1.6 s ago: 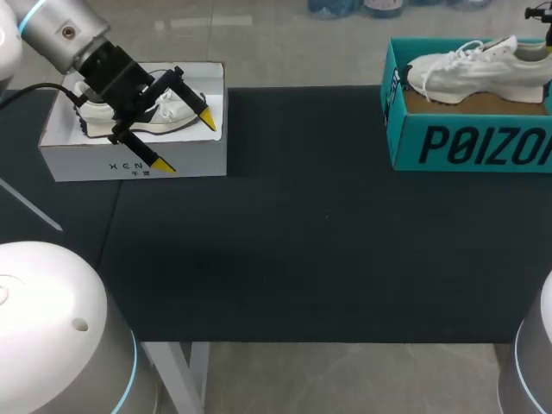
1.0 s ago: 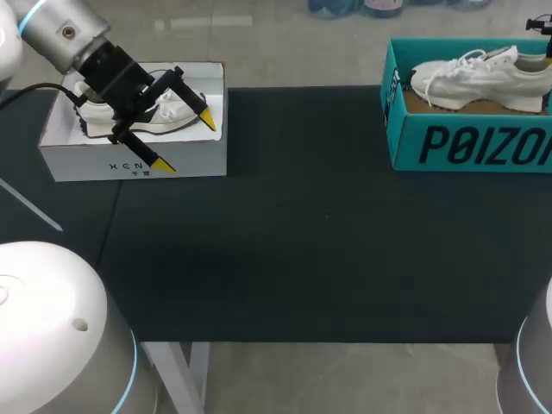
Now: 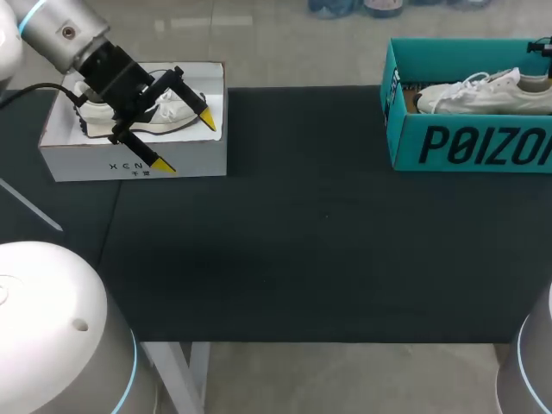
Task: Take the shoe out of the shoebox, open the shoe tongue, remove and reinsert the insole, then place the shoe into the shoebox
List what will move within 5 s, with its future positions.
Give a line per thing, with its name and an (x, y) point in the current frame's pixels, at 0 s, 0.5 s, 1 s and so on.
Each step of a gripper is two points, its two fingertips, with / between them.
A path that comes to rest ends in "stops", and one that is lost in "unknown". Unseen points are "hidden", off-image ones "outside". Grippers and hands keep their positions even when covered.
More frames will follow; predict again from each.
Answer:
white sneaker: (492, 103) (493, 116) (494, 129) (494, 135) stops
robot's left gripper: (212, 133)/(176, 171) (212, 133)/(176, 171) (212, 133)/(176, 171) (212, 133)/(176, 171) (212, 133)/(176, 171) (212, 133)/(176, 171) (208, 134)/(171, 171) (91, 138)/(47, 159) (82, 147)/(33, 150) (49, 128)/outside (27, 113)/outside
robot's right gripper: outside outside outside outside (538, 116)/outside (518, 89)/outside (522, 90)/outside stops

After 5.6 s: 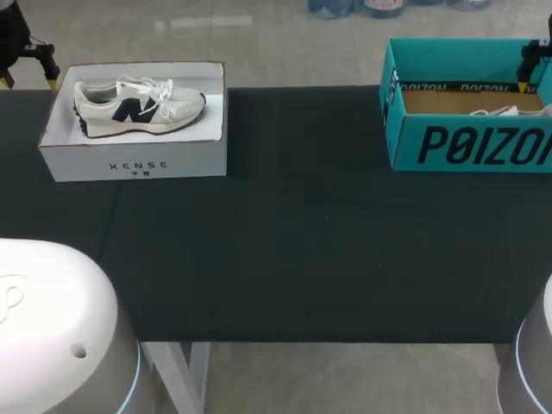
robot's left gripper: (52, 88)/(12, 86) (77, 91)/(39, 90) (85, 95)/(48, 95) (89, 95)/(53, 96) (92, 93)/(55, 95) (90, 95)/(58, 97) (89, 96)/(64, 98) (94, 86)/(58, 86) (106, 92)/(70, 92) (108, 96)/(72, 98) (98, 95)/(80, 96)

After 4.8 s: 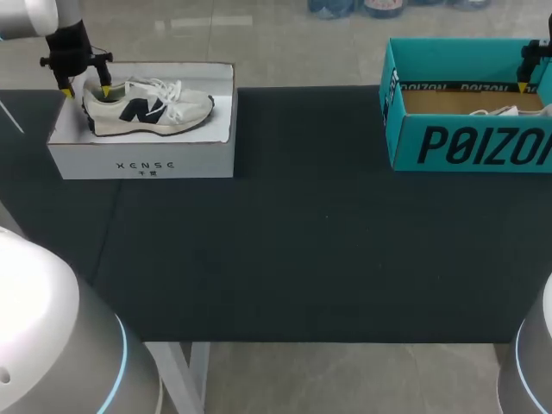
white sneaker with black logo: (147, 109) (145, 109) (141, 107) (142, 95) (154, 68) (166, 42) (215, 90) (267, 147) (300, 181) (322, 203) (344, 225)
robot's left gripper: (104, 95)/(74, 97) (94, 96)/(82, 97) (81, 90)/(78, 90) (80, 71)/(77, 72) (73, 38)/(70, 38) outside (141, 45)/(137, 46) (195, 122)/(191, 122) (231, 165)/(228, 166) (278, 197)/(275, 198) (286, 211)/(282, 212)

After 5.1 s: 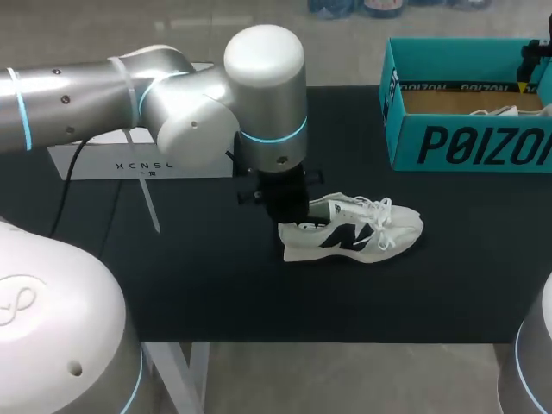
robot's left gripper: (286, 218)/(282, 219) (287, 202)/(261, 212) (245, 199)/(206, 226) (212, 226)/(183, 264) (201, 224)/(189, 270) (215, 224)/(212, 269) (240, 224)/(238, 265) (260, 225)/(262, 263) (269, 220)/(273, 257) (279, 225)/(282, 261) (280, 221)/(283, 257)

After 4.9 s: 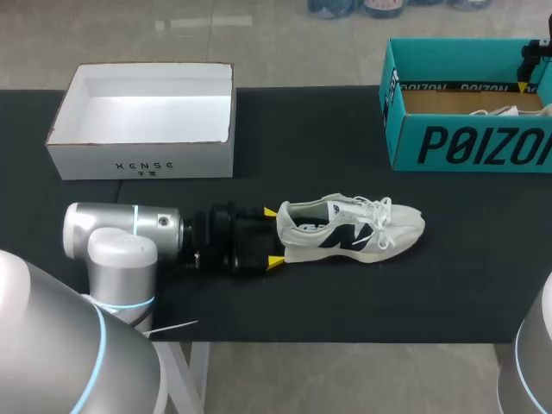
robot's right gripper: (522, 90)/outside (522, 90)/outside (522, 90)/outside (522, 90)/outside (522, 90)/outside (522, 90)/outside (522, 90)/outside (522, 90)/outside (471, 110)/(518, 116) (422, 148)/(469, 143) (411, 155)/(458, 150)

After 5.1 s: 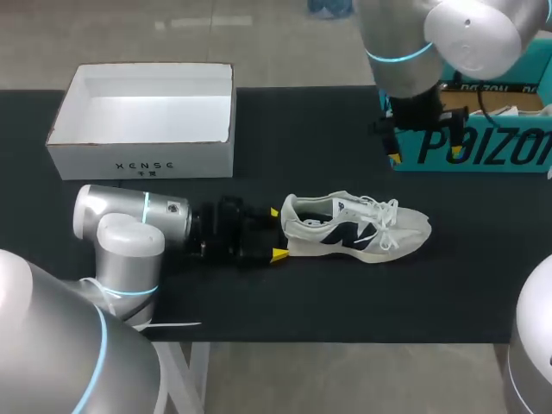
white sneaker with black logo: (354, 227) (354, 227) (354, 227) (354, 227) (354, 227) (354, 227) (355, 226) (359, 226) (377, 225) stops
robot's left gripper: (286, 225)/(288, 253) (286, 225)/(288, 253) (286, 225)/(288, 253) (286, 225)/(288, 253) (286, 225)/(288, 253) (286, 225)/(288, 253) (286, 225)/(288, 253) (287, 225)/(289, 253) (287, 236)/(288, 241) (288, 239)/(288, 239) (289, 229)/(290, 244)
robot's right gripper: (403, 160)/(450, 154) (364, 192)/(411, 185) (343, 196)/(385, 191) (331, 207)/(372, 199) (334, 209)/(373, 201) (342, 207)/(375, 202) (353, 206)/(373, 203) (386, 198)/(387, 198) (398, 200)/(411, 200) (379, 197)/(422, 201) (381, 196)/(426, 200)

